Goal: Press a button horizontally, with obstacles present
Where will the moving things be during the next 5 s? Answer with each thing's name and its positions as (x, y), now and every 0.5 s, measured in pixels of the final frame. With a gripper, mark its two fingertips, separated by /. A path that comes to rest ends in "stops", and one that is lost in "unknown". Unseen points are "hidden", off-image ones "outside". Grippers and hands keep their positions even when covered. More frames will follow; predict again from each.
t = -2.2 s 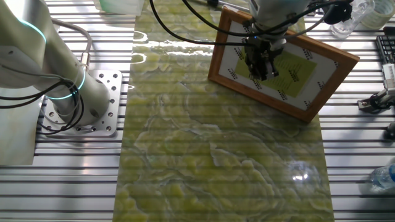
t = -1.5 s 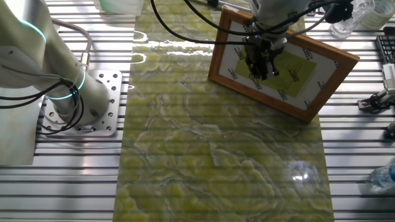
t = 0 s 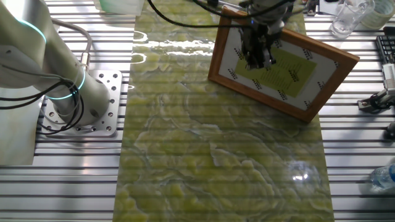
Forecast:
gripper: (249, 67)/(249, 67) (249, 65)/(249, 65) (249, 65)/(249, 65) (253, 49)/(253, 49) (266, 26)/(266, 26) (272, 6)/(272, 6) (270, 6)/(270, 6) (270, 7)/(270, 7) (271, 6)/(271, 6) (270, 7)/(270, 7) (267, 12)/(267, 12)

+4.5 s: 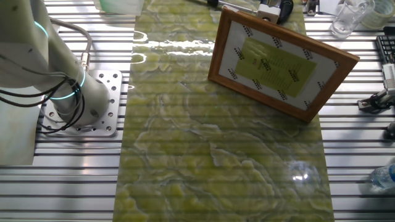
gripper: (270, 7)/(270, 7) (267, 12)/(267, 12) (270, 26)/(270, 26) (270, 33)/(270, 33) (270, 33)/(270, 33) (270, 35)/(270, 35) (259, 43)/(259, 43) (260, 44)/(260, 44) (267, 36)/(267, 36) stops

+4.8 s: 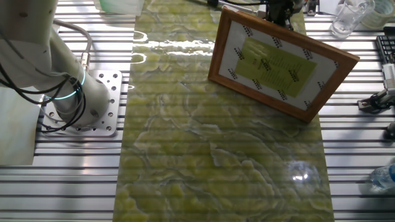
gripper: (268, 35)/(268, 35) (268, 35)/(268, 35) (269, 36)/(269, 36) (269, 40)/(269, 40) (269, 40)/(269, 40) (268, 40)/(268, 40) (268, 40)/(268, 40) (267, 39)/(267, 39) (259, 38)/(259, 38) (260, 37)/(260, 37) (261, 36)/(261, 36)

